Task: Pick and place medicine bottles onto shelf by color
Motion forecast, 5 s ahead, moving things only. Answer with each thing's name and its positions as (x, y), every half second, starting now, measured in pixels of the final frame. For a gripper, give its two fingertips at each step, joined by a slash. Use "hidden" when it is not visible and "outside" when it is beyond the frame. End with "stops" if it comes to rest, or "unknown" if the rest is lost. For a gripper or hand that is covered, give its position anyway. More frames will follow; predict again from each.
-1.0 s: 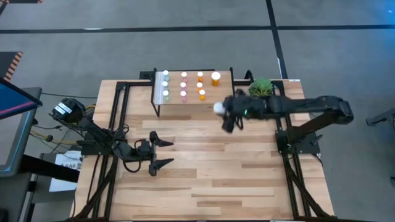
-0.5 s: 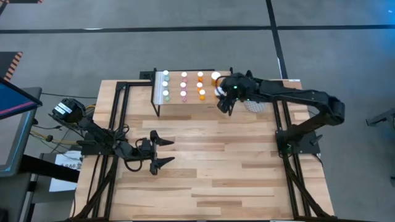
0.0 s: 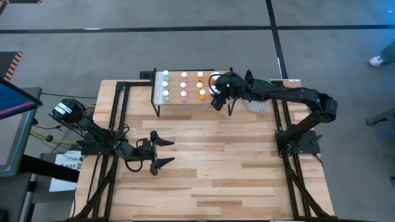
robot's left gripper: (175, 144)/(175, 158) (174, 144)/(175, 158) (175, 144)/(175, 158) (175, 144)/(175, 158) (175, 144)/(175, 158) (163, 125)/(162, 139) (147, 111)/(149, 117) (149, 122)/(149, 122) (153, 127)/(153, 127) (153, 130)/(153, 130) (153, 130)/(153, 130)
robot's right gripper: (212, 96)/(217, 89) (213, 95)/(218, 88) (213, 95)/(219, 88) (214, 89)/(221, 80) (233, 108)/(235, 97) (268, 107)/(267, 95) (261, 121)/(260, 113) (248, 126)/(248, 125) (246, 128)/(246, 127) stops

